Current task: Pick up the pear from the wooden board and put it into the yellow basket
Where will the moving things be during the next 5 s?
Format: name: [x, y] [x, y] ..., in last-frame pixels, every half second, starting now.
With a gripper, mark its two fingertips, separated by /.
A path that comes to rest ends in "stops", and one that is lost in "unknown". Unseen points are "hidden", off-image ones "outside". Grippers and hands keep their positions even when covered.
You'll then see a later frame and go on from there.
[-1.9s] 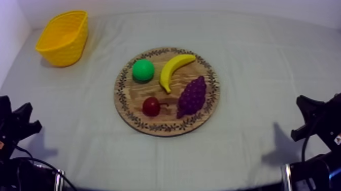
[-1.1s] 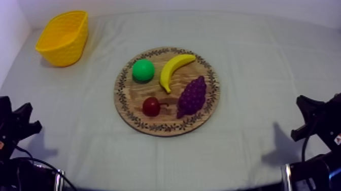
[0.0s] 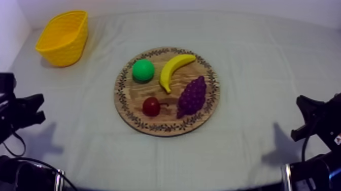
green round pear: [143, 70] [143, 70] [143, 70] [143, 70] [143, 70] [143, 70] [143, 70] [143, 70] [143, 70] [143, 71] [139, 61]
robot's left gripper: [42, 99]/[42, 99] [44, 90]/[44, 90] [65, 74]/[65, 74] [97, 59]/[97, 59] [127, 49]/[128, 49] [121, 54]/[141, 54] [113, 57]/[150, 58] [121, 65]/[154, 67] [129, 72]/[156, 75] [130, 77]/[152, 79] [128, 70]/[150, 72]

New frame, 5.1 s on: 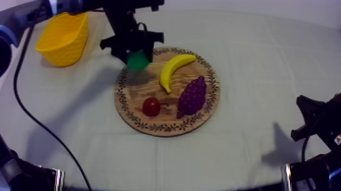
green round pear: [139, 59] [130, 30] [117, 26] [91, 21] [59, 15] [42, 11] [45, 15] [51, 21] [55, 28] [62, 30] [70, 31]
robot's left gripper: [127, 65]/[149, 67] [117, 38]/[142, 38] [107, 34]/[131, 34] [82, 31]/[105, 28] [50, 23]/[70, 19] [33, 17]/[51, 12] [38, 22]/[56, 17] [44, 27]/[61, 23] [49, 34]/[65, 30] [48, 37]/[71, 31] [46, 37]/[71, 31]

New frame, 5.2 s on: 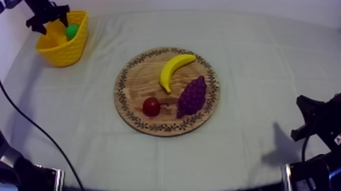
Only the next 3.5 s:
robot's left gripper: [46, 35]/[69, 30] [39, 26]/[61, 20] [32, 31]/[49, 26] [26, 44]/[33, 43] [23, 54]/[24, 54] [19, 80]/[19, 80] [26, 100]/[26, 100] [32, 102]/[32, 102]

